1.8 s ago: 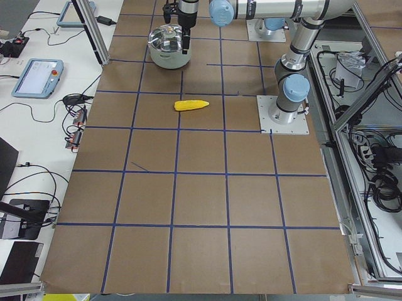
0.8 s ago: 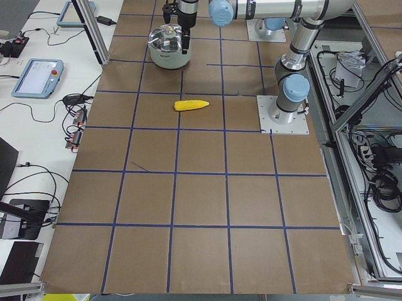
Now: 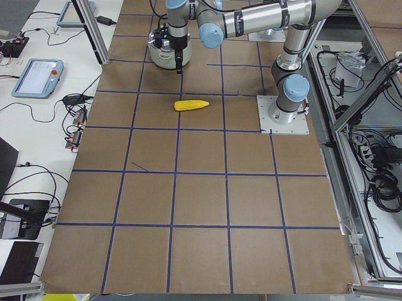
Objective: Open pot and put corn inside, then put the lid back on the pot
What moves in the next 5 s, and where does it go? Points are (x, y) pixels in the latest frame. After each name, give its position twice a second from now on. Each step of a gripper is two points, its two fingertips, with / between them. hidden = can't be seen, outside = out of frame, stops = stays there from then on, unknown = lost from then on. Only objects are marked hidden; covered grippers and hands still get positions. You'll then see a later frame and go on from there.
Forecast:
yellow corn cob: (191, 105) (191, 105) (191, 105) (191, 105) (191, 105) (190, 104) (185, 100) (181, 94) (177, 79) (173, 65) (173, 65)
robot's left gripper: (180, 73)/(180, 60) (184, 98)/(182, 85) (189, 105)/(186, 93) (188, 110)/(184, 98) (190, 110)/(187, 98) (190, 110)/(188, 102) (185, 106)/(185, 103) (179, 96)/(179, 93) (173, 75)/(172, 72) (170, 67)/(170, 64) (171, 67)/(170, 64)
robot's right gripper: (184, 7)/outside (190, 8)/outside (180, 10)/(180, 0) (178, 20)/(177, 11) (179, 27)/(177, 17) (175, 31)/(173, 21) (170, 34)/(168, 25) (172, 36)/(170, 27) stops

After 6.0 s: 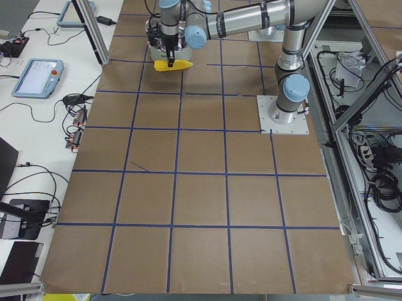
yellow corn cob: (173, 65) (172, 52) (171, 49) (170, 47) stops
glass pot lid: (166, 26) (164, 8) hidden hidden hidden hidden hidden (163, 15) (161, 23) (164, 28) (166, 33)
robot's left gripper: (171, 67)/(170, 64) (170, 53)/(169, 51) (166, 36)/(164, 34) (168, 31)/(165, 28) (172, 34)/(162, 26) (162, 45)/(160, 35) (158, 50)/(159, 39) (167, 51)/(169, 38) (179, 44)/(181, 31) (184, 48)/(186, 34) (186, 49)/(188, 36)
robot's right gripper: (169, 23)/(168, 17) (165, 3)/outside outside outside outside outside outside (165, 7)/(166, 2) (163, 23)/(164, 18) (167, 29)/(167, 24) (168, 31)/(168, 25)

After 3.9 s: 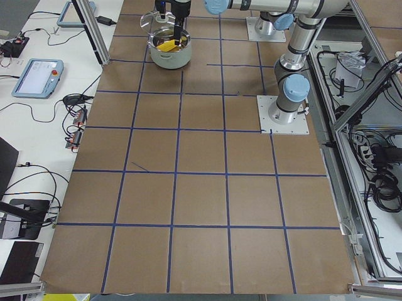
glass pot lid: (161, 22) (163, 27) (165, 32) (167, 34) (168, 36) (169, 37) stops
robot's left gripper: (177, 45)/(180, 33) (182, 46)/(185, 33) (186, 49)/(188, 36) stops
robot's right gripper: (164, 19)/(164, 14) (166, 28)/(166, 23) (168, 31)/(168, 25) (170, 31)/(170, 26) stops

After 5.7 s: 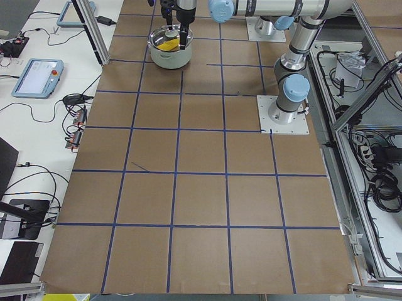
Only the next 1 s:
robot's right gripper: (171, 30)/(171, 22) (166, 7)/outside outside

